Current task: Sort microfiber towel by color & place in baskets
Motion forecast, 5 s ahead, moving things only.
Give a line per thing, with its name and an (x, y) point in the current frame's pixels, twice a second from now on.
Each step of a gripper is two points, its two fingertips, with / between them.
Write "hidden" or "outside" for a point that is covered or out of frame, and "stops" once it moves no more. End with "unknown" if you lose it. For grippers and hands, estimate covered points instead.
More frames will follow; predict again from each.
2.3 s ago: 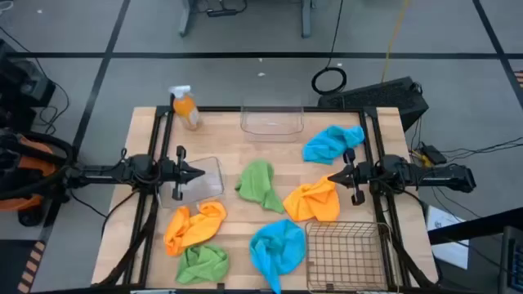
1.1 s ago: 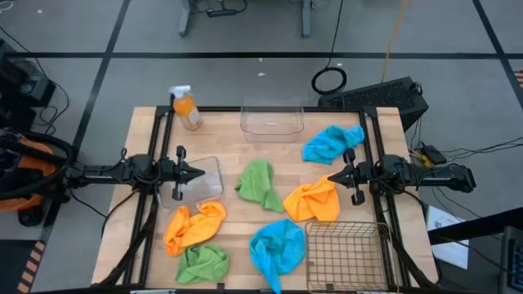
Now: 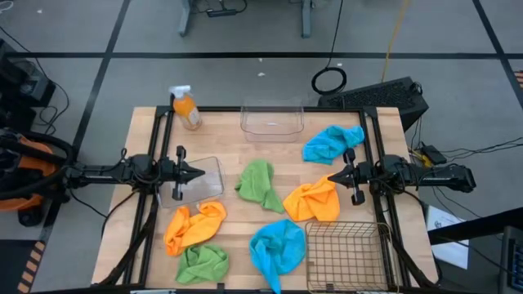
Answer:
robot's left gripper: (205, 173)/(205, 174) (205, 173)/(205, 174) (205, 173)/(205, 174) (205, 173)/(205, 174) (205, 173)/(205, 174) (205, 173)/(205, 174) (205, 172)/(205, 173) (205, 166)/(205, 167) (205, 168)/(205, 168) (194, 165)/(194, 166) (195, 151)/(195, 151)
robot's right gripper: (328, 179)/(328, 179) (328, 179)/(328, 179) (328, 179)/(328, 179) (328, 179)/(328, 179) (328, 179)/(328, 179) (338, 170)/(338, 170) (345, 153)/(345, 153) (328, 154)/(328, 154) (316, 164)/(316, 164) (307, 173)/(307, 173) (307, 180)/(307, 180)

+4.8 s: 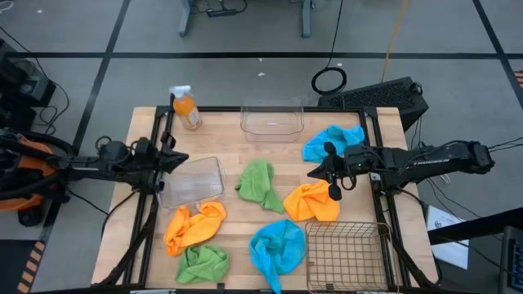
green microfiber towel: (259, 185) (259, 185) (259, 185) (259, 185) (259, 185) (259, 185) (260, 185) (262, 185) (264, 184) (268, 185) (272, 187)
robot's left gripper: (190, 155)/(190, 156) (219, 151)/(219, 152) (251, 168)/(251, 169) (262, 170)/(262, 172) (262, 174)/(265, 187) (263, 175)/(267, 189) (266, 180)/(270, 193) (268, 185)/(270, 193) (270, 185)/(271, 186) (275, 180)/(276, 181) (280, 185)/(280, 186)
robot's right gripper: (307, 175)/(307, 175) (307, 183)/(307, 183) (306, 184)/(306, 184) (304, 186)/(304, 186) (299, 188)/(299, 188) (298, 188)/(298, 188) (298, 188)/(298, 188) (298, 188)/(298, 188) (296, 187)/(296, 187) (287, 185)/(287, 175) (278, 193)/(279, 173)

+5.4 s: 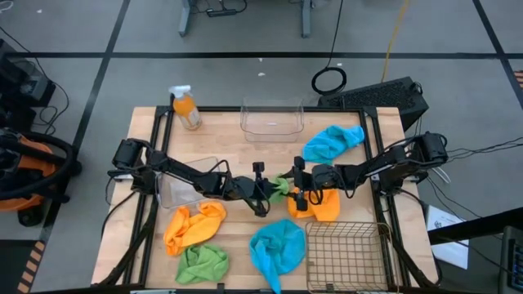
green microfiber towel: (275, 189) (275, 185) (275, 183) (275, 184) (276, 183) (277, 183) (278, 183) (277, 184) (276, 181) (282, 195) (284, 198)
robot's left gripper: (281, 187)/(281, 188) (280, 185)/(281, 190) (270, 179)/(275, 193) (268, 179)/(272, 192) (272, 183)/(272, 184) (272, 177)/(272, 178) (275, 185)/(275, 186) (275, 196)/(277, 202) (259, 206)/(260, 217) (247, 203)/(249, 211) (266, 200)/(268, 209)
robot's right gripper: (278, 192)/(277, 179) (277, 182)/(277, 181) (277, 181)/(277, 180) (276, 184)/(276, 183) (277, 188)/(277, 182) (276, 195)/(275, 179) (275, 190)/(275, 182) (275, 179)/(275, 178) (277, 173)/(277, 172) (286, 192)/(286, 190) (286, 193)/(286, 191)

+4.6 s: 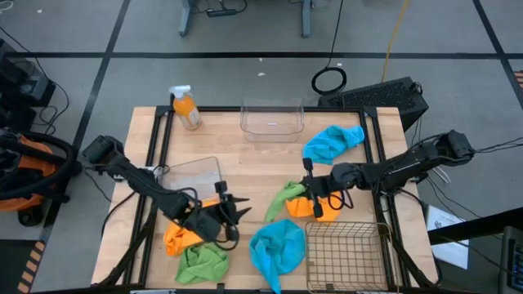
green microfiber towel: (284, 198) (284, 198) (286, 195) (287, 187) (288, 185) (290, 184) (290, 182) (290, 185) stops
robot's left gripper: (250, 200)/(252, 208) (267, 198)/(270, 208) (273, 195)/(277, 210) (277, 174)/(283, 189) (280, 177)/(283, 186) (282, 175)/(284, 179) (283, 176)/(285, 179) (282, 180)/(284, 186) (273, 184)/(278, 201) (264, 183)/(271, 199) (275, 189)/(279, 208)
robot's right gripper: (286, 192)/(286, 191) (286, 193)/(286, 191) (285, 191)/(285, 189) (285, 184)/(285, 182) (287, 198)/(285, 182) (286, 196)/(284, 175) (285, 190)/(285, 177) (284, 186)/(284, 184) (284, 188)/(284, 187) (285, 182)/(285, 180) (286, 193)/(285, 191)

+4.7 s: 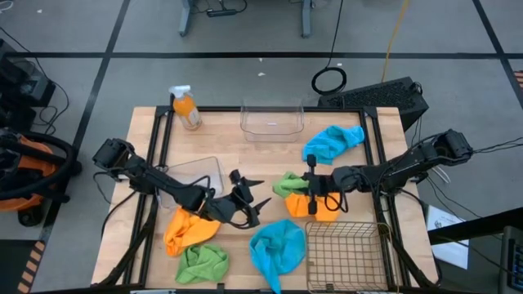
green microfiber towel: (291, 185) (292, 192) (292, 193) (292, 193) (290, 191) (289, 188) (285, 179) (273, 173) (252, 171) (227, 169) (215, 168)
robot's left gripper: (265, 181)/(272, 197) (277, 188)/(280, 207) (288, 189)/(289, 207) (291, 191)/(292, 203) (292, 188)/(292, 198) (292, 192)/(292, 193) (290, 184)/(290, 185) (278, 175)/(279, 176) (258, 188)/(259, 189) (232, 173)/(233, 174) (219, 166)/(220, 167)
robot's right gripper: (285, 186)/(285, 184) (286, 193)/(285, 191) (286, 194)/(286, 193) (286, 194)/(286, 192) (283, 193)/(283, 192) (282, 191)/(282, 189) (291, 191)/(291, 175) (301, 189)/(301, 173) stops

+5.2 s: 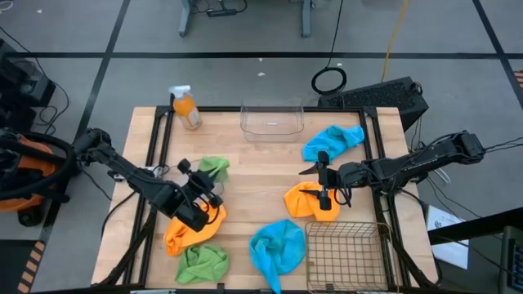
green microfiber towel: (213, 169) (198, 172) (195, 171) (200, 179) (205, 186) (209, 192) (208, 180) stops
robot's left gripper: (218, 169)/(219, 170) (203, 172)/(204, 173) (203, 172)/(204, 174) (204, 172)/(209, 180) (206, 178)/(213, 191) (210, 179)/(213, 187) (210, 176)/(210, 177) (215, 179)/(215, 179) (218, 176)/(218, 176) (211, 180)/(211, 181) (216, 241)/(216, 242)

